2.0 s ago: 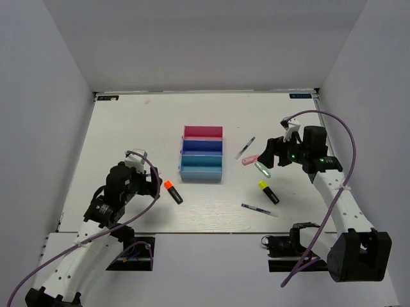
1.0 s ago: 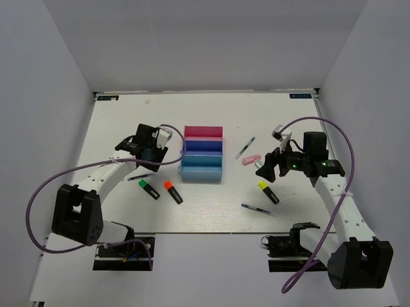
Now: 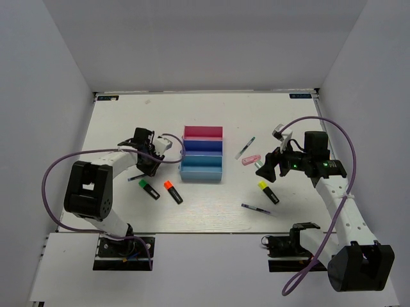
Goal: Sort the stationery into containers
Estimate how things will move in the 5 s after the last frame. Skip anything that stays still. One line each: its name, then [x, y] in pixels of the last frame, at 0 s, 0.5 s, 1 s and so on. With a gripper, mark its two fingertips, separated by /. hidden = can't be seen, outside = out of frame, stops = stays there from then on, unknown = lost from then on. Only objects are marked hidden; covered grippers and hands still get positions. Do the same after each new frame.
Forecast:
blue pen: [141, 177] [140, 176] hidden hidden hidden [200, 138] stops
robot's left gripper: [150, 171]/[154, 174] [148, 168]/[148, 168] [179, 121]/[180, 121] [207, 131]/[207, 132] [213, 128]/[213, 128] [212, 118]/[214, 128] [163, 135]/[183, 143] [134, 179]/[154, 178] stops
robot's right gripper: [256, 171]/[268, 160] [256, 172]/[268, 160] [256, 172]/[268, 160] [256, 172]/[268, 160] [256, 172]/[268, 160] [257, 172]/[269, 160] [260, 167]/[261, 155] [255, 146]/[251, 137] [250, 144]/[246, 136] [253, 145]/[248, 139] [253, 145]/[252, 145]

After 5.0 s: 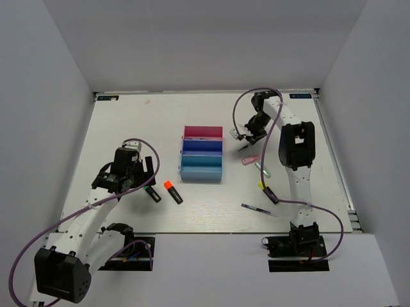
green pen: [246, 146] [244, 165] [242, 151] [219, 132] [206, 126] [203, 135] stops
purple pen: [259, 210] [259, 210] [259, 210] [259, 210] [259, 210] [259, 210] [259, 210] [259, 210] [259, 208] [260, 206] [249, 177]
translucent green correction tape: [263, 169] [266, 173] [269, 177] [269, 177] [269, 177] [269, 177] [269, 177] hidden hidden hidden hidden
translucent pink correction tape: [251, 160] [254, 166] [256, 171] [256, 171] [256, 171] [256, 171] [256, 171] [256, 171] hidden hidden hidden
robot's left gripper: [134, 181]/[153, 178] [135, 181]/[154, 179] [137, 181]/[156, 179] [138, 182]/[157, 180] [139, 183]/[158, 181] [140, 183]/[158, 181] [144, 183]/[157, 181] [145, 184]/[161, 182] stops
robot's right gripper: [253, 145]/[252, 145] [254, 160]/[254, 160] [253, 150]/[253, 149] [235, 129]/[235, 128] [216, 124]/[216, 124] [214, 133]/[213, 123] [229, 148]/[237, 133] [256, 211]/[260, 200] [254, 209]/[257, 199] [255, 203]/[255, 203] [252, 189]/[252, 189]

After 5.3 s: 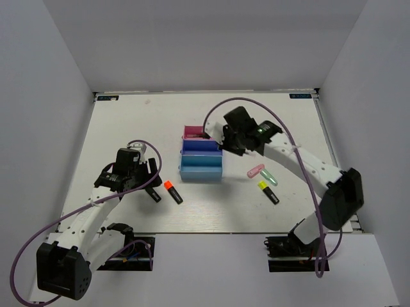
purple pen: [238, 151] hidden hidden hidden [203, 137] [203, 137] [203, 137] [203, 137] [203, 137] hidden [203, 137]
green-capped black highlighter: [151, 191] [151, 191] [151, 191] [151, 191] [151, 191] [151, 191] [155, 177] [172, 153] [197, 142] [205, 145] [204, 152]
robot's left gripper: [145, 183]/[161, 181] [144, 183]/[160, 181] [143, 184]/[158, 182] [143, 184]/[159, 182] [142, 195]/[154, 191] [146, 197]/[157, 192] [148, 194]/[153, 192] [172, 146]/[177, 147] [198, 141]/[199, 146] [202, 138]/[203, 147] [194, 131]/[194, 131]
robot's right gripper: [231, 148]/[231, 148] [209, 133]/[209, 133] [192, 124]/[192, 124] [194, 136]/[194, 124] [204, 136]/[209, 124] [229, 165]/[240, 152] [236, 171]/[249, 158] [244, 170]/[244, 170] [246, 171]/[248, 168] [246, 174]/[253, 164] [256, 167]/[256, 167]

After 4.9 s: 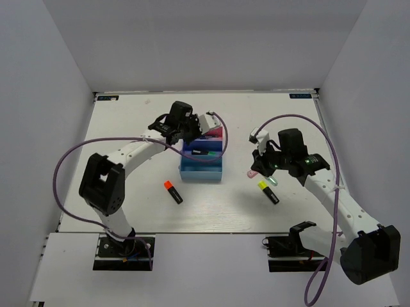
yellow-capped black highlighter: [268, 193] [268, 193] [268, 193] [261, 182] [246, 163] [217, 145] [201, 142] hidden hidden hidden hidden
orange-capped black highlighter: [174, 193] [174, 193] [174, 193] [174, 193] [174, 193] [174, 193] [174, 193] [174, 193] [174, 193] [173, 192] [166, 199]
robot's left gripper: [199, 134]/[199, 134] [153, 177]/[171, 177] [149, 197]/[167, 192] [151, 199]/[167, 192] [152, 202]/[168, 195] [156, 198]/[171, 189] [157, 199]/[172, 191] [159, 199]/[174, 192] [165, 196]/[178, 189] [169, 193]/[175, 190] [164, 201]/[170, 199]
robot's right gripper: [252, 167]/[253, 166] [259, 182]/[267, 176] [263, 192]/[271, 185] [267, 192]/[271, 188] [243, 161]/[245, 156] [208, 148]/[207, 143] [200, 146]/[199, 141] [203, 155]/[199, 139] [212, 162]/[213, 145] [224, 176]/[226, 159] [229, 182]/[231, 165]

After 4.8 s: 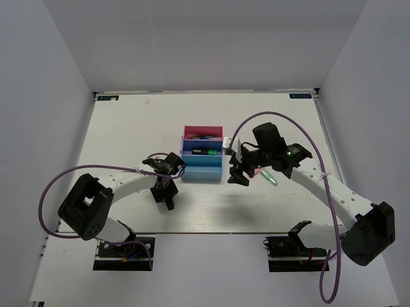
orange-capped black highlighter: [168, 197] [165, 202] [183, 172] [201, 142] [203, 139] [204, 146] [204, 150] [204, 150] [204, 150] [204, 150] hidden
translucent green correction tape: [269, 177] [269, 177] [269, 177] [269, 177] [269, 177] [269, 177] [269, 177] [269, 177] [268, 178] [234, 161] [208, 158]
robot's left gripper: [163, 200]/[171, 196] [163, 203]/[169, 201] [184, 155]/[189, 158] [200, 137]/[201, 143] [204, 136]/[204, 142] [203, 138]/[205, 146] [197, 131]/[197, 131] [150, 181]/[168, 187] [147, 185]/[166, 189] stops
robot's right gripper: [227, 181]/[229, 163] [231, 184]/[234, 165] [240, 188]/[240, 188] [244, 185]/[246, 179] [246, 184]/[250, 174] [246, 185]/[254, 169] [264, 171]/[264, 171] [262, 178]/[272, 171] [267, 175]/[267, 175] [232, 151]/[233, 147] [199, 162]/[199, 158]

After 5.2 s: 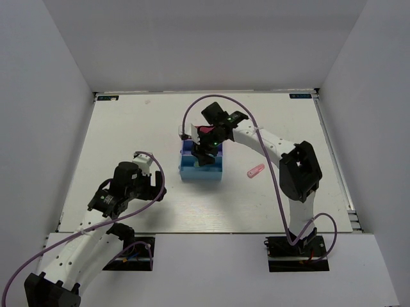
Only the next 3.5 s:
translucent green correction tape: [204, 162] [199, 168] stops
translucent pink correction tape: [256, 171] [256, 171] [256, 171] [256, 171] [256, 171] [227, 158] [207, 164] [211, 169]
robot's right gripper: [199, 165]/[199, 153] [221, 154]/[221, 154] [259, 178]/[255, 172] [257, 172]/[252, 166] [258, 172]/[255, 169] [229, 161]/[228, 156] [207, 166]/[207, 158] [207, 163]/[212, 145]

